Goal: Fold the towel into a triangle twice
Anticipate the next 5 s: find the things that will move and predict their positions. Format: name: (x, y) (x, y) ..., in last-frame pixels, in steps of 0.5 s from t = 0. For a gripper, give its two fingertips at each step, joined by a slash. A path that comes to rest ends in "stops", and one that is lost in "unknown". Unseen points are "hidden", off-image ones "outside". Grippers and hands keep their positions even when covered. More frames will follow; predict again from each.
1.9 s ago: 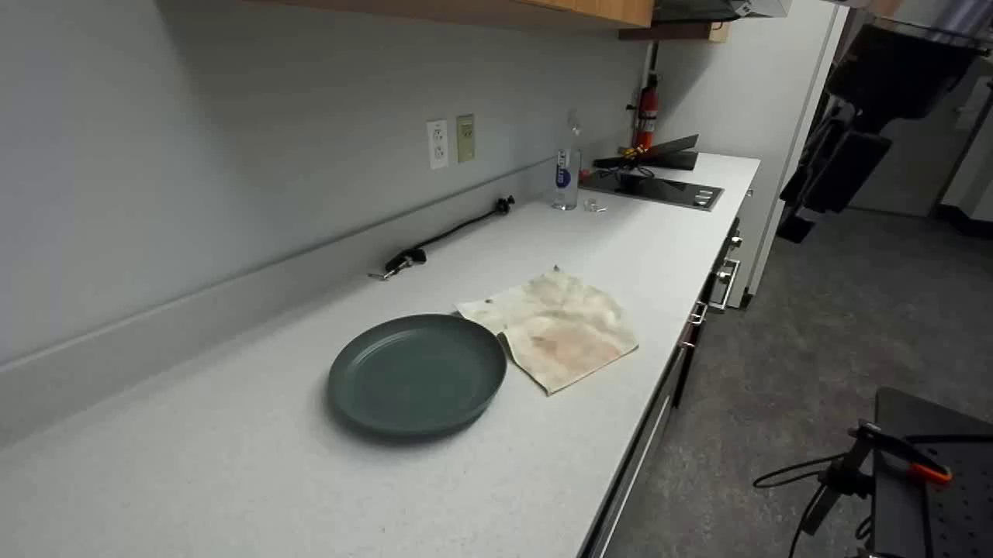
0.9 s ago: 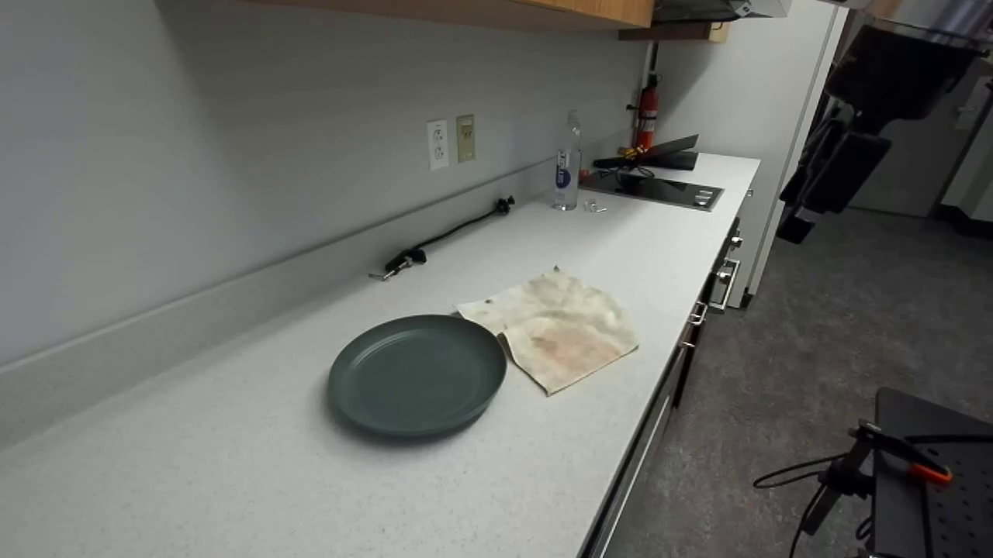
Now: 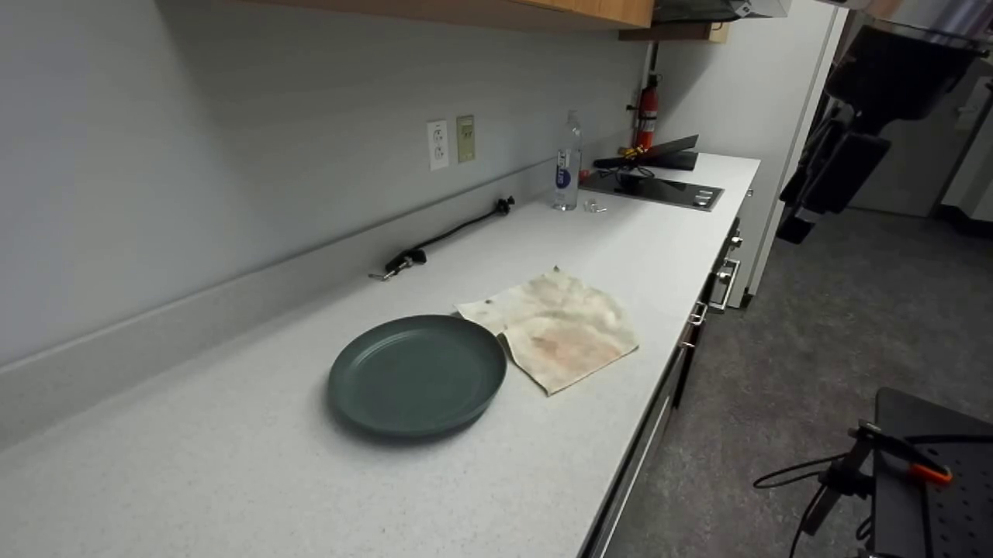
gripper: (789, 199)/(787, 234) (789, 199)/(787, 234) (789, 199)/(787, 234) (789, 199)/(787, 234) (756, 190)/(748, 223) (705, 195)/(691, 225) (701, 208)/(689, 240) (668, 258)/(658, 296) (645, 282)/(635, 321) (636, 291)/(626, 330) (592, 325)/(584, 367)

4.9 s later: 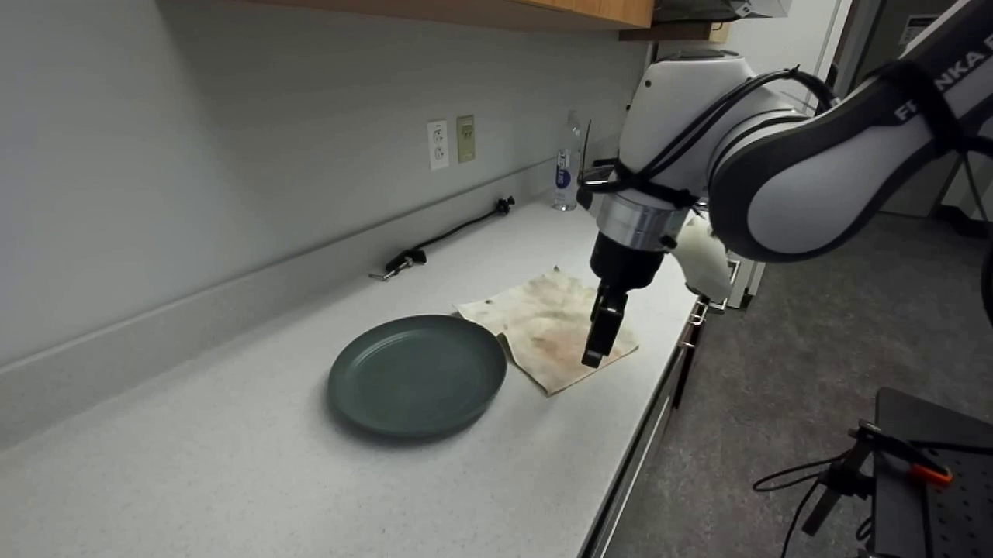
stained cream towel: (554, 327) (554, 327) (554, 327) (554, 327) (552, 328) (552, 332) (564, 343) (580, 353) (586, 346) (591, 336) (590, 326)
gripper: (598, 321)/(590, 362) (564, 347)/(555, 388) (556, 363)/(545, 403) (555, 373)/(543, 413) (547, 379)/(539, 402) (543, 386)/(542, 391) (570, 403)/(569, 407) (598, 400)/(598, 405) (617, 330)/(617, 334) (620, 294)/(620, 299) (600, 275)/(599, 280)

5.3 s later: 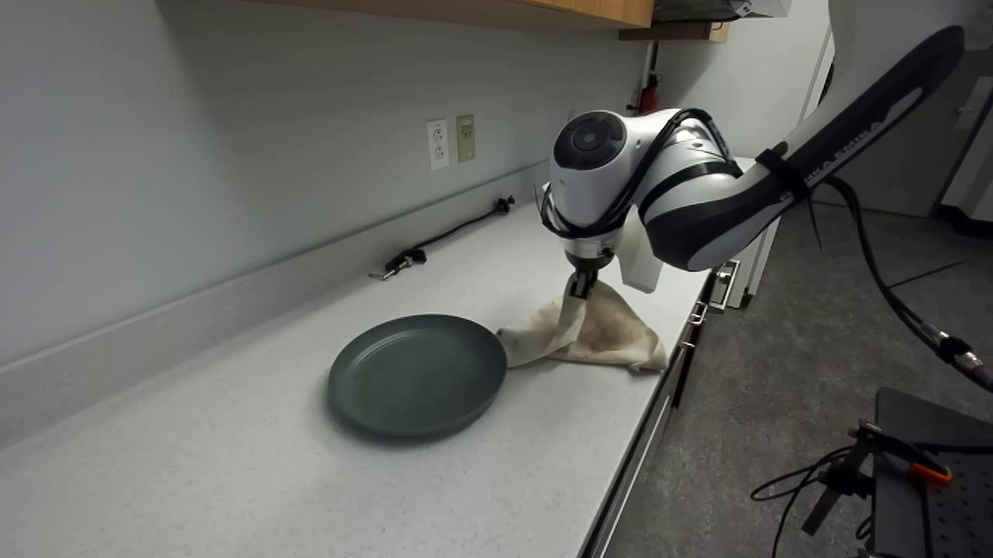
gripper: (589, 280)/(587, 285) (575, 276)/(573, 281) (575, 269)/(564, 290) (577, 277)/(554, 317) (559, 287)/(541, 327) (547, 295)/(531, 333) (546, 295)/(530, 332) (549, 262)/(531, 298) (568, 268)/(550, 305) (589, 291)/(577, 319) (593, 331)/(589, 339)

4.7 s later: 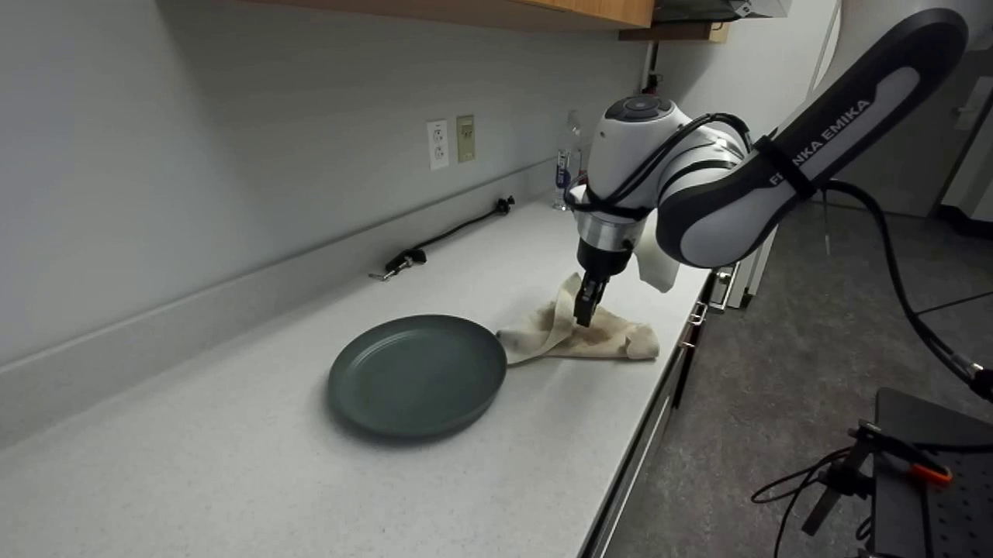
stained cream towel: (579, 327) (579, 327) (583, 322) (593, 311) stops
gripper: (592, 301)/(582, 323) (589, 337)/(588, 339) (591, 335)/(590, 337) (609, 315)/(608, 318) (615, 299)/(611, 313) (599, 266)/(588, 302) (583, 269)/(573, 308) (584, 278)/(569, 313) (594, 281)/(566, 308) (598, 295)/(573, 312) (583, 299)/(578, 302)

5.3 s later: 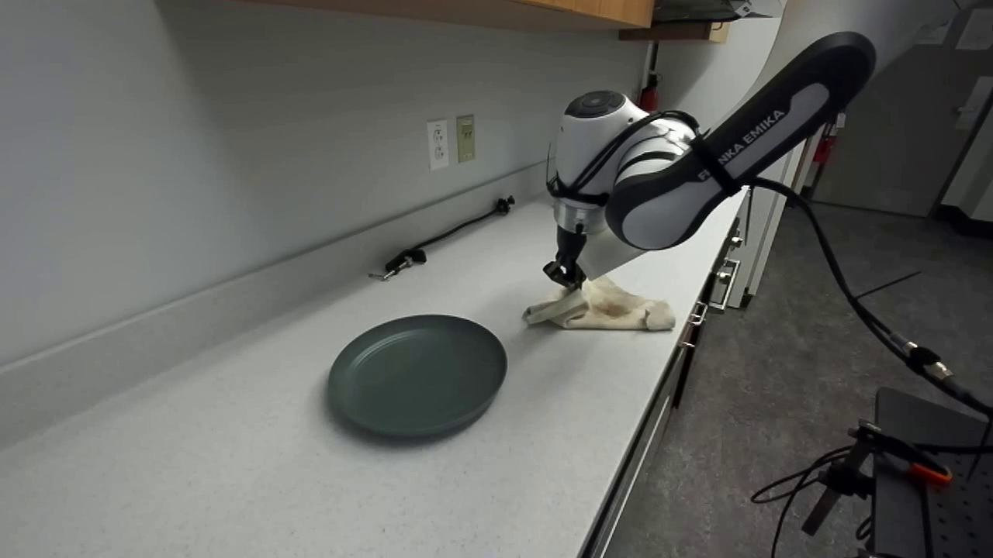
gripper: (574, 290)/(573, 290) (563, 283)/(563, 283) (552, 292)/(551, 293) (548, 283)/(544, 284) (557, 265)/(530, 278) (553, 254)/(516, 277) (565, 269)/(529, 296) (596, 277)/(566, 311) (619, 270)/(593, 305) (621, 271)/(595, 307) (649, 273)/(627, 308)

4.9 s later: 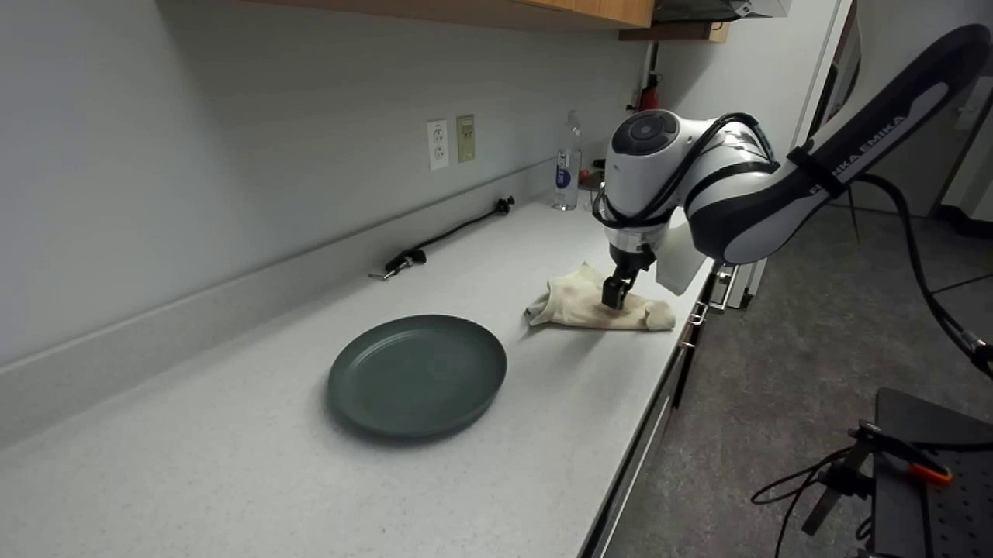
stained cream towel: (596, 304) (596, 304) (596, 304) (596, 304) (594, 302) (610, 304) (627, 305) (620, 305) (608, 316) (606, 324) (606, 325)
gripper: (640, 269)/(617, 304) (662, 289)/(642, 322) (666, 308)/(648, 338) (663, 320)/(649, 342) (656, 327)/(653, 331) (681, 324)/(680, 327) (705, 299)/(705, 301) (665, 259)/(664, 261) (621, 283)/(620, 286) (635, 300)/(634, 303) (627, 301)/(625, 303)

